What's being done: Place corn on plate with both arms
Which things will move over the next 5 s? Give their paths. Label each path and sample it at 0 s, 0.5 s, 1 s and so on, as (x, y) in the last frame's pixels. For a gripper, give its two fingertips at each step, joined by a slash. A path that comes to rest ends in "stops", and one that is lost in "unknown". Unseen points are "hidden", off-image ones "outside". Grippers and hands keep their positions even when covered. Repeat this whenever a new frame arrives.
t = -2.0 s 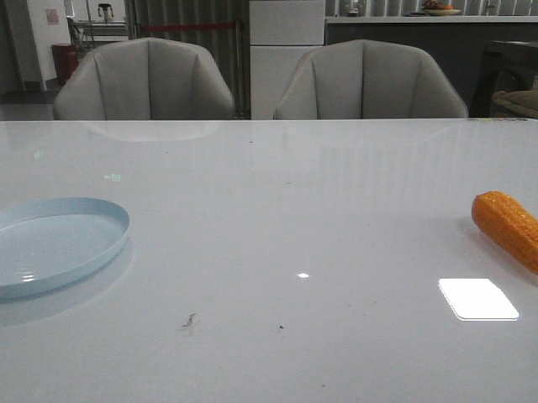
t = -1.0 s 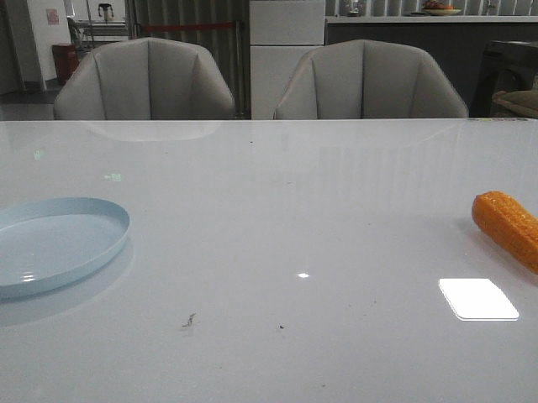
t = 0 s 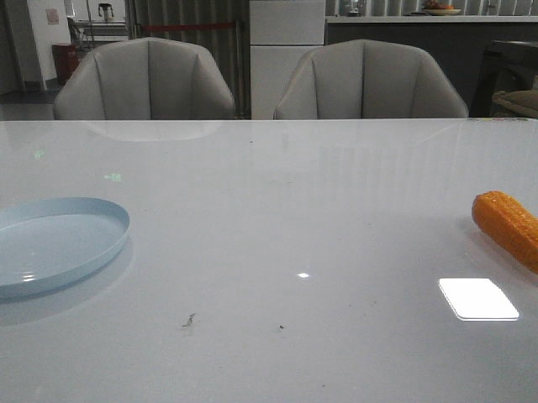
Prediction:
light blue plate: (39, 246) (39, 246) (39, 246) (39, 246) (39, 246) (40, 244) (42, 242) (82, 163) (170, 96) (203, 144) (234, 193)
robot's left gripper: outside outside outside outside outside outside outside outside/(7, 174) (102, 116)/(110, 110) (196, 185)/(205, 181) (200, 247)/(209, 244)

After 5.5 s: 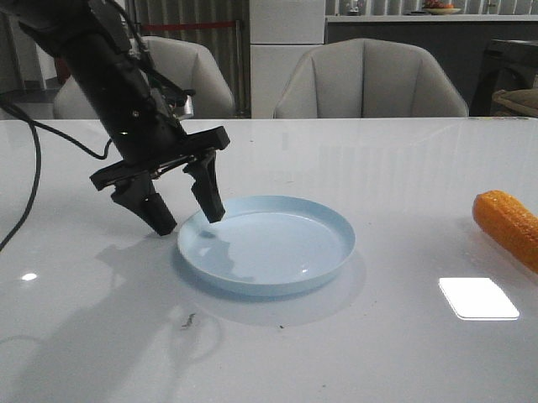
orange corn cob: (519, 233) (519, 233) (519, 233) (519, 233) (519, 233) (520, 233) (516, 222) (465, 165) (326, 177) (280, 210) (280, 229)
robot's left gripper: (182, 243)/(221, 232) (133, 117)/(166, 119) outside outside outside outside outside outside outside stops
robot's right gripper: outside outside outside outside (494, 153)/outside (484, 236)/outside (488, 248)/outside (421, 146)/(463, 147) (267, 154)/(307, 155) (236, 222)/(276, 219) (240, 248)/(280, 244)

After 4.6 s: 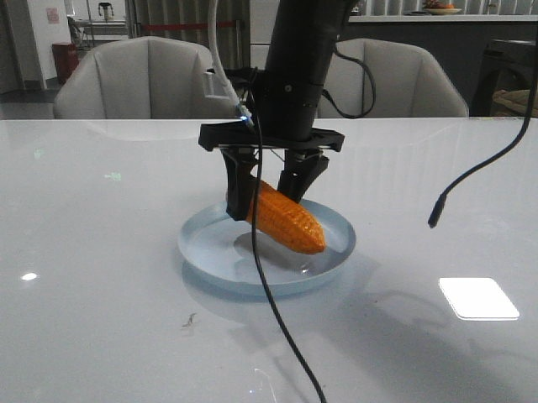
orange corn cob: (278, 215) (281, 231) (279, 233) stops
robot's right gripper: (237, 227)/(276, 224) (240, 248)/(282, 243) (223, 201)/(269, 199) outside outside outside outside outside outside outside outside

